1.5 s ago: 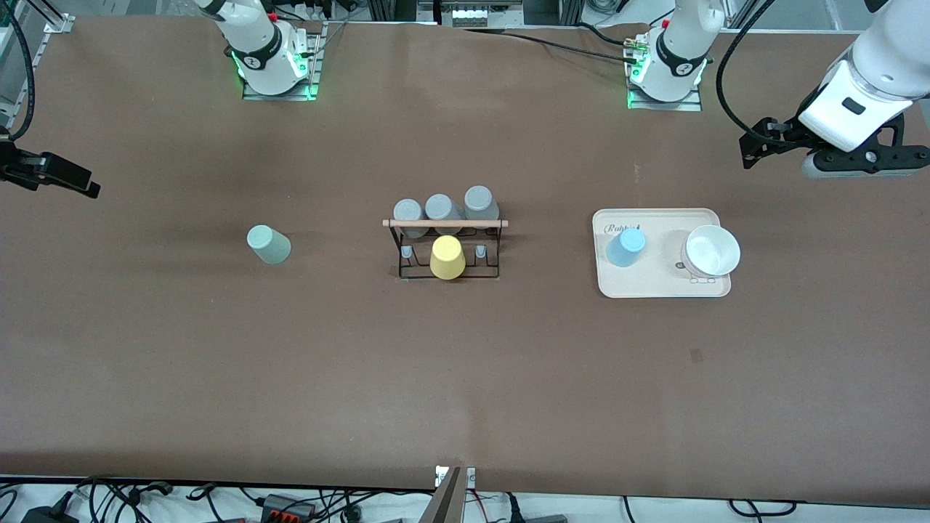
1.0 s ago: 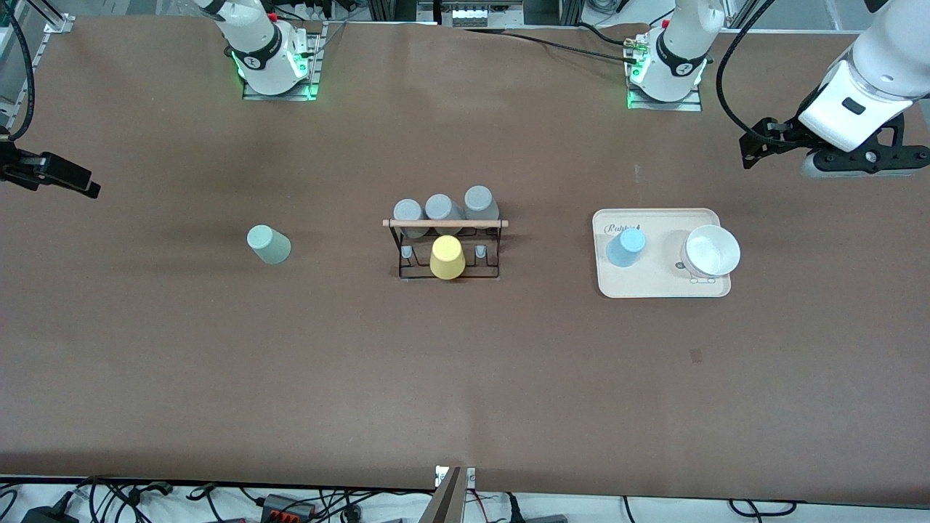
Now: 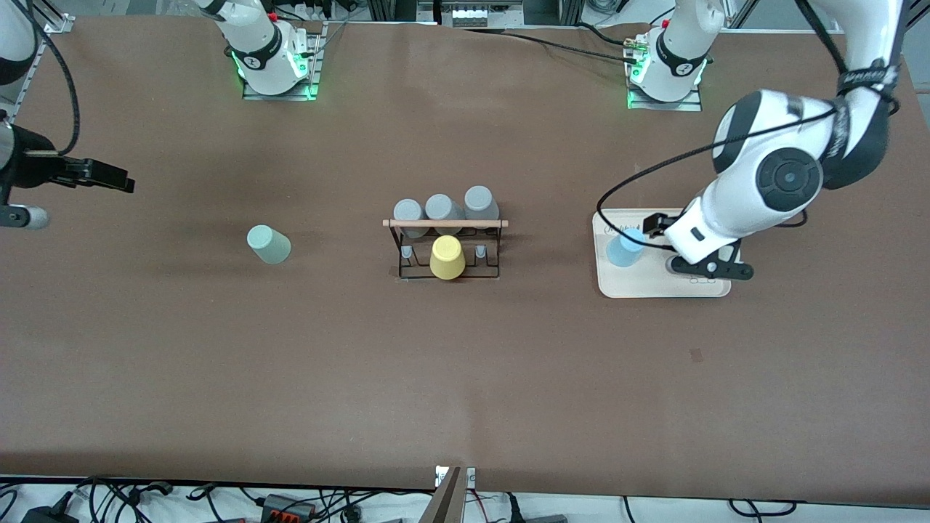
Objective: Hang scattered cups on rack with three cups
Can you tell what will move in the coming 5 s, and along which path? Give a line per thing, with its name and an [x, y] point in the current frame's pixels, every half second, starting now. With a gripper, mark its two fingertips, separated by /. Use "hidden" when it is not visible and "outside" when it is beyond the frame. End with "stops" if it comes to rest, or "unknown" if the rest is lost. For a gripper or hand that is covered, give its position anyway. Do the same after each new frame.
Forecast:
light blue cup: [626, 247] [626, 247] [626, 247] [626, 247] [626, 251] [623, 257] [573, 253] [491, 253] [485, 254] [478, 256] [474, 259]
robot's left gripper: [651, 236]/[698, 241] [621, 245]/[662, 252] [616, 243]/[656, 249] [611, 242]/[649, 250] [613, 247]/[639, 252] [621, 252]/[650, 259] [564, 240]/[597, 251] [481, 248]/[514, 252] [466, 252]/[499, 255] stops
robot's right gripper: [79, 182]/[131, 187] [129, 208]/[175, 211] [171, 216]/[214, 218] [174, 220]/[216, 221] [187, 227]/[228, 228] [200, 237]/[241, 236] [221, 245]/[260, 243] [227, 246]/[267, 243] [241, 244]/[279, 241] [243, 240]/[281, 237] [249, 241]/[278, 239]

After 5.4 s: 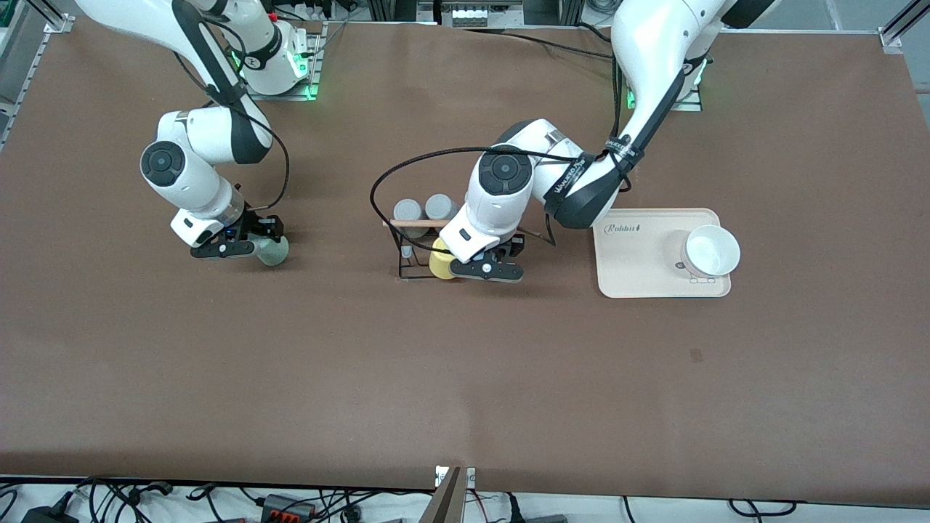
mint green cup: [267, 245] [252, 248] [269, 240] [300, 233] [367, 236] [398, 250] [403, 256] stops
robot's left gripper: [466, 254]/[495, 257] [466, 256]/[495, 258] [464, 260]/[505, 263] [493, 260]/[539, 260] [597, 257]/[651, 262] [691, 234]/[749, 248] [729, 201]/[787, 214] [762, 181]/[821, 187] [772, 183]/[829, 186] [772, 185]/[828, 188] [776, 169]/[834, 173]
robot's right gripper: [250, 242]/[276, 239] [231, 242]/[259, 240] [227, 228]/[260, 230] [281, 219]/[313, 226] [351, 223]/[382, 232] [383, 234]/[413, 242] [387, 241]/[416, 249] [388, 245]/[417, 253] [389, 248]/[419, 256] [383, 247]/[423, 258] [314, 239]/[359, 254]

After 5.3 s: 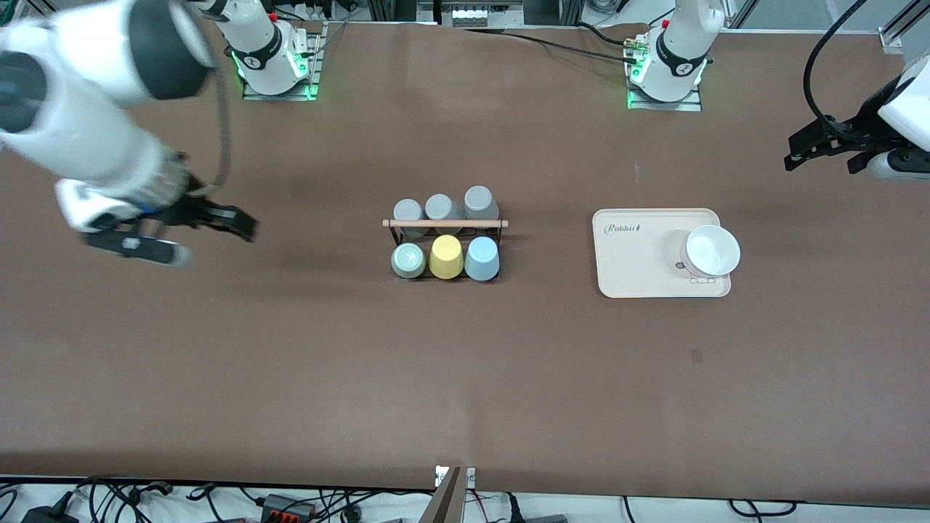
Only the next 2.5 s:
robot's left gripper: [788, 166]/[847, 169] [777, 166]/[837, 170] [774, 166]/[834, 171] [769, 176]/[828, 181] [765, 179]/[824, 185] [762, 179]/[821, 184]
robot's right gripper: [197, 224]/[246, 236] [20, 194]/[78, 200] [33, 190]/[91, 194] [41, 189]/[99, 193] stops

